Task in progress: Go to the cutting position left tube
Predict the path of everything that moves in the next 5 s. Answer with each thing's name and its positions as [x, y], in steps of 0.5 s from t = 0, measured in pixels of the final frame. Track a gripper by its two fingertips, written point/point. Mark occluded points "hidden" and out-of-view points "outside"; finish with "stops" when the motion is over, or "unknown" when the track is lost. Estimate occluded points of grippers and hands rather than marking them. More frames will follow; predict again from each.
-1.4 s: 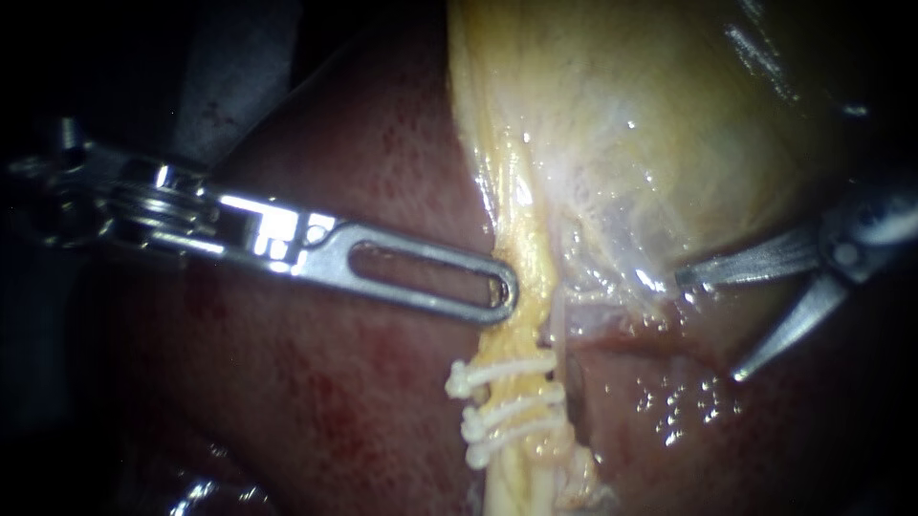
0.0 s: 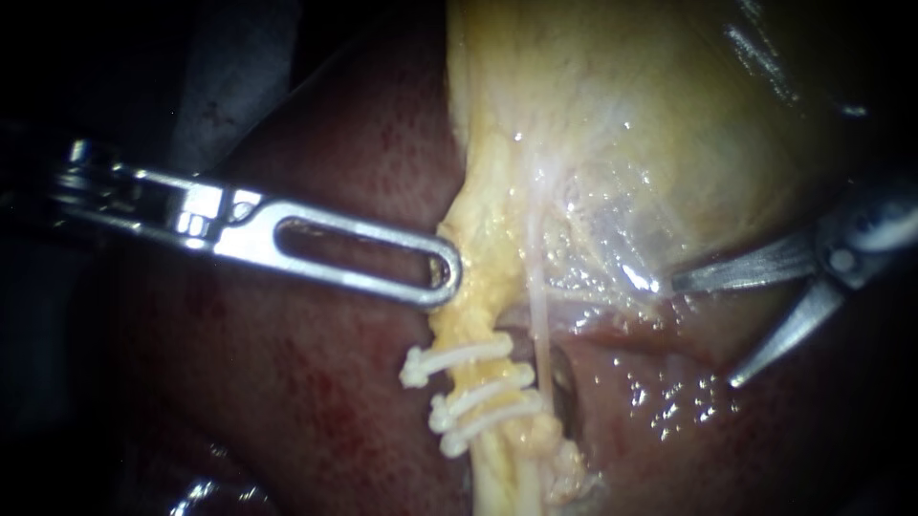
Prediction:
right gripper: [670, 284]/[732, 384] [656, 275]/[708, 378] [636, 272]/[679, 375] [591, 292]/[626, 387] [536, 319]/[568, 406] [501, 337]/[508, 426] [496, 337]/[484, 424] [488, 341]/[465, 428] [479, 345]/[448, 432] [473, 345]/[442, 428] [473, 349]/[441, 422]

